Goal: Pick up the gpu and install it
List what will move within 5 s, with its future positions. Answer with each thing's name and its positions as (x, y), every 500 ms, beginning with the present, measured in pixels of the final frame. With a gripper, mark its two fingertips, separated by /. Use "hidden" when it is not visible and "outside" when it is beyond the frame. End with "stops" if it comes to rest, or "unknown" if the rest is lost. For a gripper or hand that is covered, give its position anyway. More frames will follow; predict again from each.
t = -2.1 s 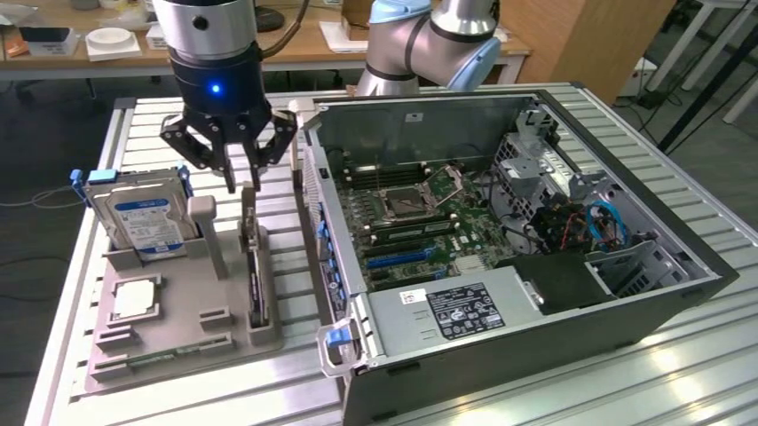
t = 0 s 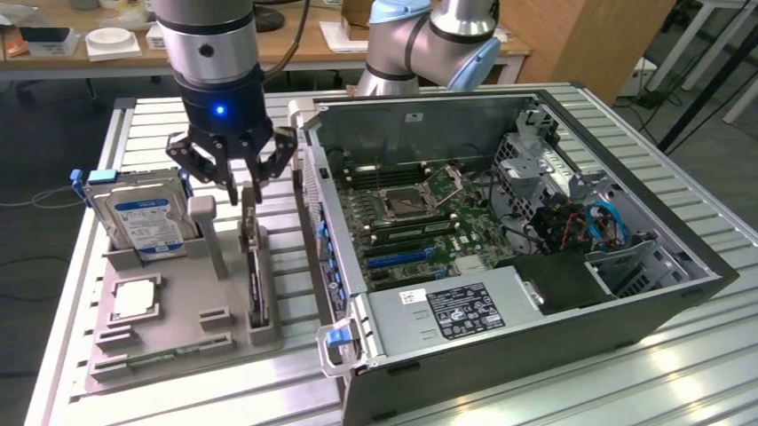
gripper: (259, 199)/(237, 200) (259, 199)/(238, 201) (259, 200)/(238, 202) (260, 201)/(238, 203) (260, 205)/(239, 206) (261, 208)/(239, 210) (261, 211)/(240, 213) (261, 211)/(240, 213) (261, 213)/(240, 214) stops

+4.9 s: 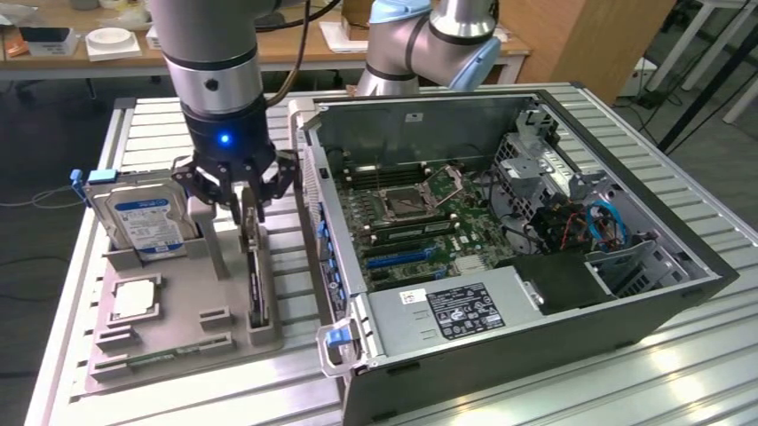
gripper: (262, 217)/(240, 219) (262, 222)/(241, 224) (263, 225)/(241, 227) (263, 229)/(241, 231) (264, 233)/(242, 235) (264, 238)/(242, 240) (265, 242)/(242, 245) (265, 244)/(242, 247) (268, 244)/(239, 247) (273, 243)/(234, 247) (273, 247)/(235, 251)

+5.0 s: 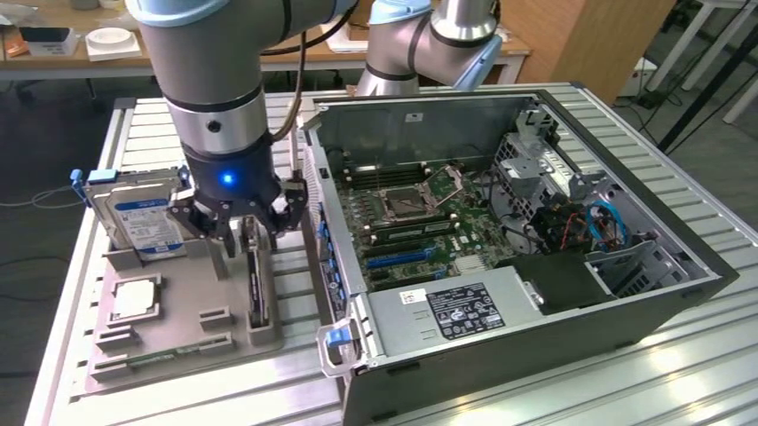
gripper: (273, 247)/(235, 251) (274, 252)/(236, 256) (275, 258)/(236, 262) (276, 264)/(237, 268) (276, 269)/(238, 274) (277, 273)/(239, 278) (277, 275)/(240, 279) (277, 275)/(240, 280) (278, 275)/(240, 280) (273, 276)/(245, 280) (268, 277)/(250, 279)

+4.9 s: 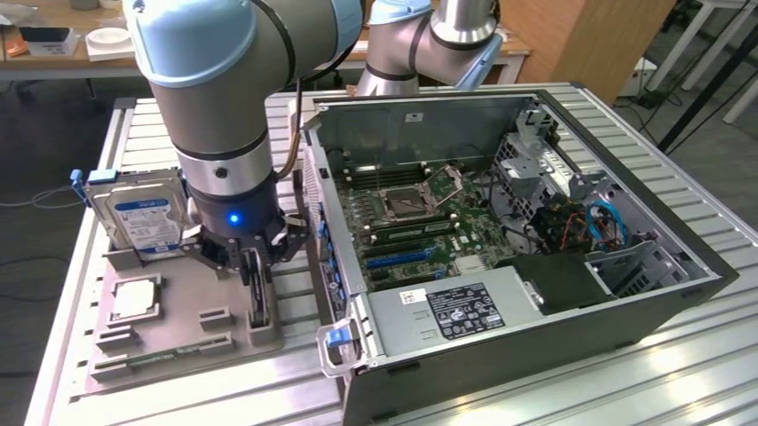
gripper: (268, 277)/(250, 279) (268, 277)/(251, 279) (267, 277)/(252, 279) (266, 277)/(252, 279) (266, 277)/(252, 279) (266, 277)/(252, 279) (266, 277)/(252, 279) (265, 274)/(251, 276) (265, 269)/(251, 271) (264, 263)/(249, 265) (262, 257)/(248, 259)

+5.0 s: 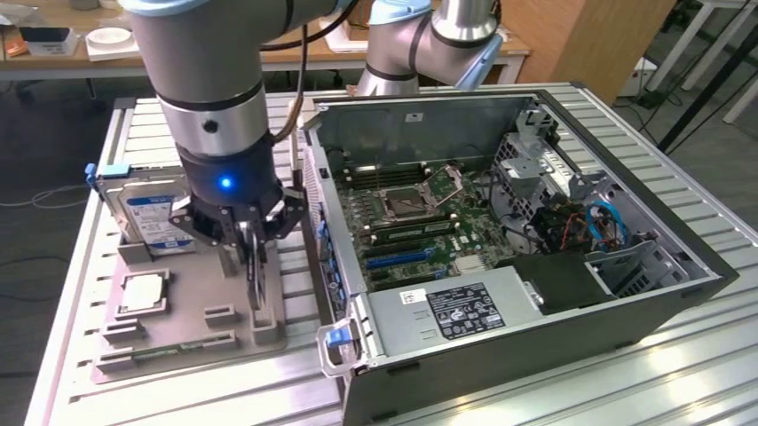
graphics card: (252, 248) (251, 245) (250, 242) (248, 239) (247, 236) (245, 233) (244, 231) (243, 227) stops
gripper: (262, 257)/(248, 259) (262, 252)/(247, 253) (260, 245)/(245, 247) (259, 243)/(244, 244) (258, 240)/(242, 241) (256, 238)/(240, 239) (254, 233)/(238, 234) (253, 229)/(237, 230) stops

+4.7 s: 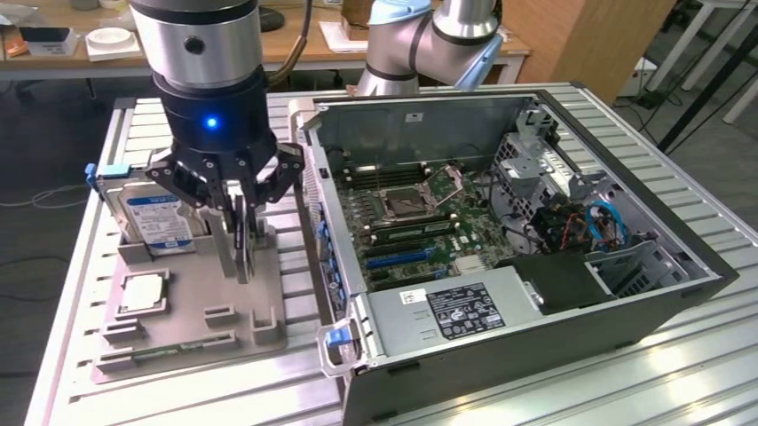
graphics card: (242, 225) (240, 221) (239, 217) (238, 212) (236, 207) (235, 201) (233, 193) (233, 186) (232, 182) stops
gripper: (252, 226)/(236, 227) (251, 221)/(235, 223) (250, 214)/(233, 215) (249, 206)/(231, 207) (247, 199)/(229, 200) (246, 192)/(228, 193) (244, 183)/(226, 184) (243, 174)/(224, 175) (242, 167)/(222, 168) stops

